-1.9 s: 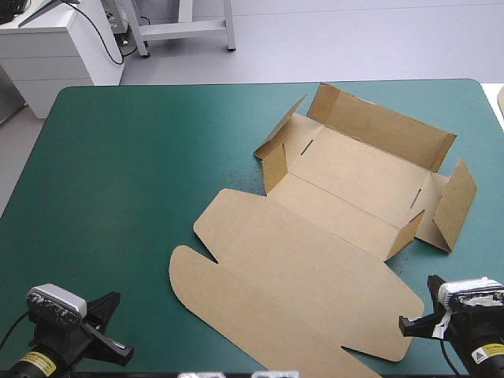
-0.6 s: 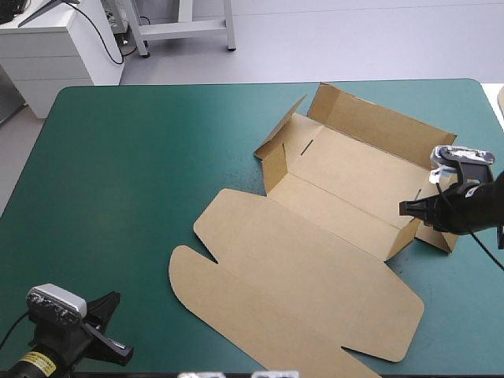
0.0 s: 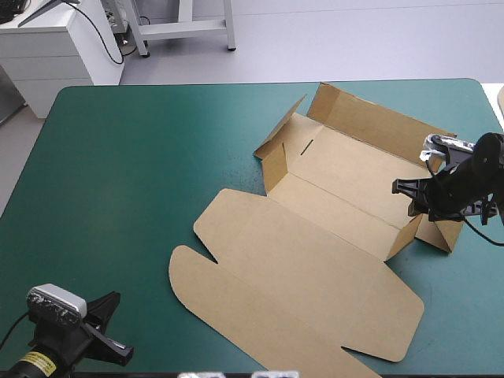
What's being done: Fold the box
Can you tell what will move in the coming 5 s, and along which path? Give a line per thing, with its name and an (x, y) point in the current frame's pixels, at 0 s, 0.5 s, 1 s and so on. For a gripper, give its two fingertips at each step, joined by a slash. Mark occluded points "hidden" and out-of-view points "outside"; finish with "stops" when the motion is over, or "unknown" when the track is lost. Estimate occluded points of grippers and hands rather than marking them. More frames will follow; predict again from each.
brown cardboard box: (323, 232) (323, 232) (323, 233) (324, 234) (325, 232) (313, 229) (237, 260) (224, 269) (224, 270) stops
right gripper: (409, 214)/(431, 220) (405, 232)/(426, 240) (399, 232)/(416, 239) (404, 231)/(409, 233) (399, 212)/(402, 213) (363, 175)/(367, 174) (271, 178)/(272, 175) (240, 184)/(241, 180) (247, 178)/(248, 170) (259, 170)/(261, 156) (277, 161)/(279, 142)

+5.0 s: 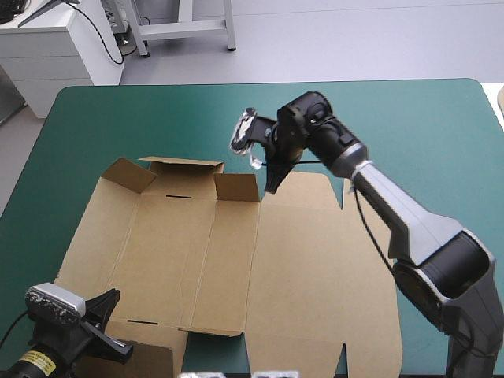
left gripper: (114, 290)/(120, 293) (114, 289)/(119, 293) (110, 287)/(115, 291) (103, 279)/(108, 282) (108, 238)/(113, 240) (60, 208)/(74, 224) (35, 210)/(51, 234) (57, 227)/(67, 246) (77, 241)/(82, 256) (96, 250)/(100, 261) (98, 261)/(101, 269)
right gripper: (271, 163)/(272, 143) (353, 145)/(362, 132) (400, 205)/(408, 191) (432, 248)/(437, 234) (419, 239)/(421, 227) (416, 236)/(418, 224) (416, 236)/(418, 223) (416, 235)/(418, 222) (415, 233)/(418, 220) (410, 232)/(412, 219) (406, 235)/(407, 222)

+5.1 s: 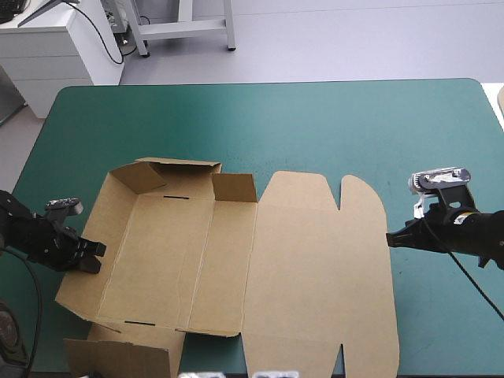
brown cardboard box: (227, 273) (228, 273) (245, 262) (255, 247) (296, 255) (314, 261) (317, 261) (323, 258) stops
left gripper: (97, 263)/(99, 270) (99, 268)/(102, 271) (129, 210)/(133, 213) (172, 150)/(174, 154) (245, 142)/(245, 146) (282, 153)/(282, 157) (295, 156)/(296, 160) (304, 165)/(305, 168) (302, 163)/(303, 168) stops
right gripper: (405, 235)/(406, 223) (406, 237)/(407, 224) (410, 244)/(412, 230) (414, 254)/(416, 242) (415, 256)/(417, 245) (417, 248)/(419, 236) (428, 203)/(430, 191) (420, 142)/(422, 133) (420, 153)/(422, 143) (420, 163)/(422, 154) (419, 175)/(421, 166)

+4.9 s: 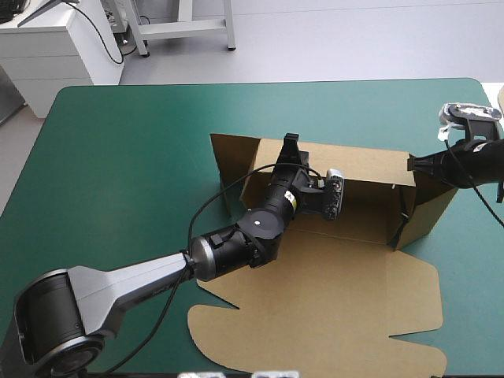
left gripper: (300, 161)/(301, 166) (300, 161)/(301, 166) (300, 161)/(301, 166) (300, 161)/(301, 166) (302, 162)/(303, 167) (303, 162)/(304, 167) (304, 162)/(305, 167) (304, 157)/(304, 172) (308, 154)/(303, 184) (323, 167)/(315, 204) (293, 170)/(290, 201)
right gripper: (420, 170)/(422, 161) (416, 186)/(418, 177) (411, 202)/(414, 194) (407, 218)/(409, 209) (405, 223)/(408, 212) (398, 230)/(400, 219) (393, 220)/(394, 205) (392, 210)/(393, 194) (392, 205)/(394, 192) (392, 202)/(395, 193) (384, 198)/(388, 191)

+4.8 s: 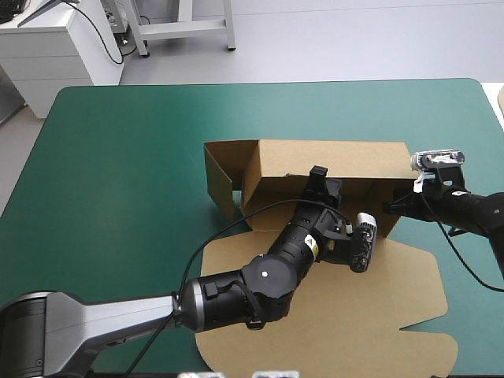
brown cardboard box: (321, 258) (311, 260) (301, 263) (292, 261) (290, 247) (289, 245) (289, 245) (299, 249) (302, 227) (282, 198) (264, 193)
left gripper: (338, 181)/(329, 217) (233, 155)/(238, 178) (128, 129)/(147, 140) (46, 113)/(75, 114) (43, 130)/(72, 133) (44, 135)/(73, 138) (47, 137)/(76, 140) (47, 138)/(76, 141) (64, 144)/(82, 151) (119, 135)/(124, 141) (152, 124)/(153, 129)
right gripper: (391, 201)/(395, 193) (375, 195)/(378, 189) (359, 189)/(362, 185) (343, 182)/(346, 180) (330, 167)/(337, 166) (330, 149)/(346, 149) (330, 162)/(346, 159) (329, 170)/(337, 168) (347, 152)/(351, 150) (348, 124)/(353, 122) (330, 116)/(335, 114)

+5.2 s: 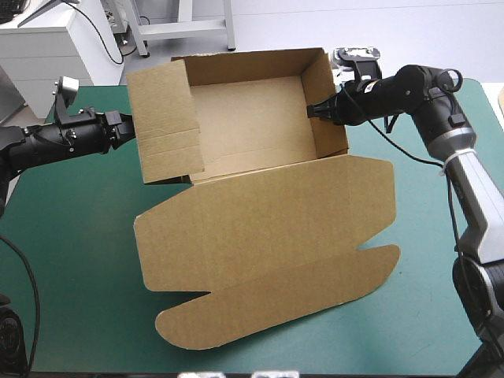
brown cardboard box: (261, 196) (246, 217) (242, 219) (266, 224) (268, 224) (258, 221) (239, 218) (227, 229) (231, 242) (241, 251) (250, 259)
left gripper: (154, 124)/(155, 128) (157, 133)/(158, 138) (155, 137)/(155, 143) (177, 149)/(178, 156) (182, 153)/(183, 158) (179, 154)/(186, 159) (169, 155)/(179, 159) (154, 173)/(161, 175) (155, 188)/(161, 189) (174, 190)/(179, 190) (192, 191)/(198, 191)
right gripper: (322, 118)/(327, 116) (303, 134)/(308, 132) (296, 136)/(301, 134) (305, 138)/(310, 136) (307, 139)/(312, 137) (305, 138)/(310, 136) (295, 138)/(300, 136) (283, 151)/(287, 149) (286, 167)/(291, 166) (304, 182)/(309, 181) (321, 196)/(326, 196)

